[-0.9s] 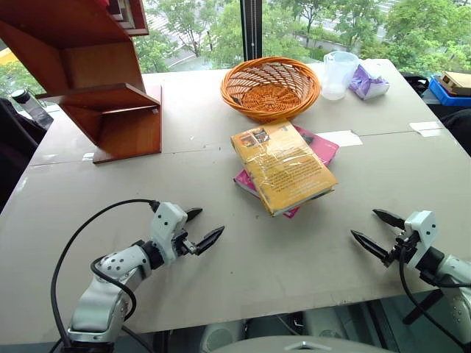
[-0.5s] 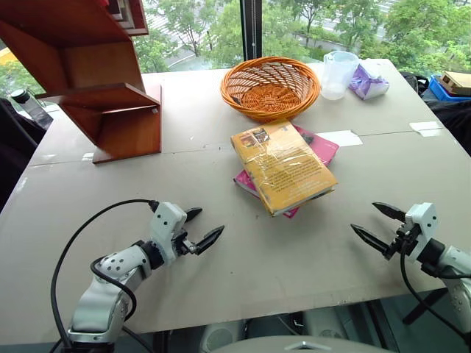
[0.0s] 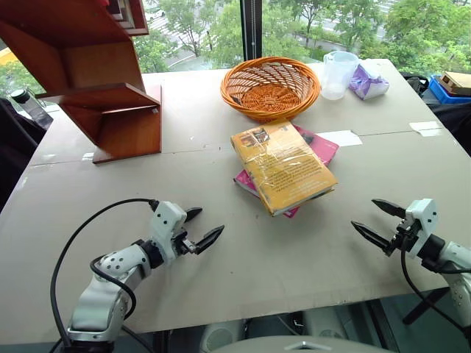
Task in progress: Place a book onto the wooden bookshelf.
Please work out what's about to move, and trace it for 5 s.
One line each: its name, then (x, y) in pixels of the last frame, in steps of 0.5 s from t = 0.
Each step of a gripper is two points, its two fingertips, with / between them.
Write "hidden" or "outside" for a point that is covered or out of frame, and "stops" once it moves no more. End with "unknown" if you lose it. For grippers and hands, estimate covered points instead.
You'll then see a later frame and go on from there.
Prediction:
yellow hardcover book: (283, 165) (283, 165) (283, 165) (261, 168) (253, 169) (255, 167) (258, 167) (232, 143) (188, 102) (144, 62) (97, 61)
left gripper: (202, 208)/(224, 225) (197, 178)/(216, 204) (193, 175)/(210, 204) (193, 175)/(212, 203) (193, 175)/(213, 202) (208, 178)/(208, 194) (244, 179)/(237, 197) (227, 152)/(221, 169) (184, 102)/(179, 120) (141, 53)/(137, 71) (100, 51)/(99, 70)
right gripper: (371, 199)/(351, 221) (350, 168)/(348, 171) (323, 154)/(322, 157) (297, 160)/(297, 163) (287, 160)/(286, 163) (322, 165)/(315, 183) (329, 186)/(319, 226) (332, 171)/(325, 214) (333, 137)/(330, 177) (334, 103)/(335, 139) (329, 97)/(327, 137)

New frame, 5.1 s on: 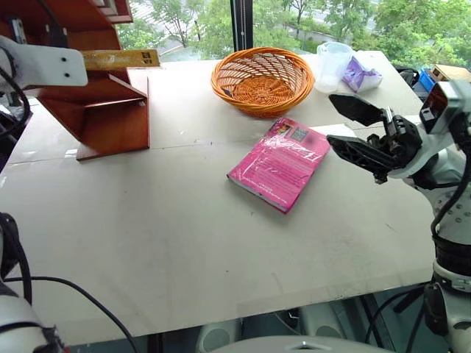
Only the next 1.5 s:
yellow hardcover book: (90, 61) (75, 63) (85, 66) (88, 69)
left gripper: (94, 51)/(94, 71) (77, 54)/(77, 72) (75, 45)/(82, 77) (155, 71)/(182, 115)
right gripper: (328, 96)/(326, 136) (339, 87)/(330, 124) (341, 90)/(333, 126) (341, 114)/(333, 147)

